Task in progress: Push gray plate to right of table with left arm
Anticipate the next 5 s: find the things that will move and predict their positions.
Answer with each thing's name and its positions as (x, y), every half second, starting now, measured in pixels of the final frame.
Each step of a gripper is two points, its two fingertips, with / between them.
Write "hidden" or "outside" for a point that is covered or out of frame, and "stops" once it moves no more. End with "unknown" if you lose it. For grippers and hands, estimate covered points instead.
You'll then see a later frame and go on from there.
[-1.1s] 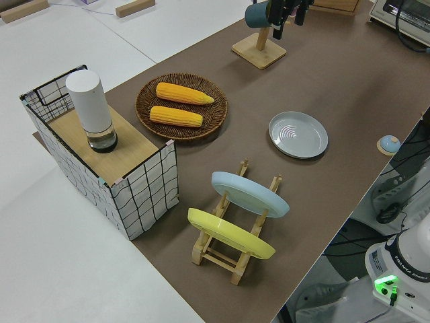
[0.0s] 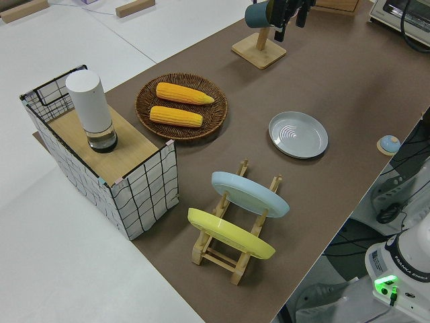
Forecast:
gray plate: (298, 135) (298, 135) (298, 135) (298, 135) (298, 135) (298, 135) (298, 135) (298, 135) (298, 135) (306, 125) (317, 112)
robot gripper: (279, 40)/(300, 26) (281, 77)/(300, 62) (282, 115)/(300, 97) (284, 151)/(299, 130) (281, 157)/(297, 137) (278, 164)/(294, 143) (282, 161)/(290, 150) (284, 159)/(288, 153) (285, 157)/(288, 154) (296, 146)/(298, 144) (310, 132)/(312, 130)

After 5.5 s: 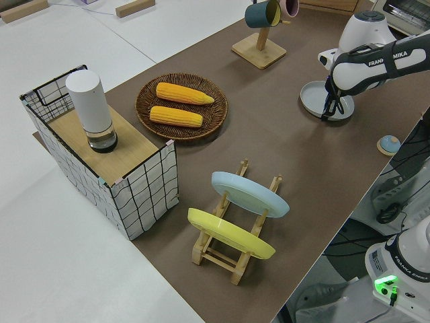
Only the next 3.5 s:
gray plate: (327, 100) (335, 87) (343, 75) stops
robot gripper: (324, 120)/(325, 118) (334, 106)/(335, 104) (344, 93)/(345, 91) (342, 95)/(348, 87) (341, 97)/(350, 84) (322, 86)/(334, 72) (304, 74)/(319, 59) (287, 54)/(307, 39)

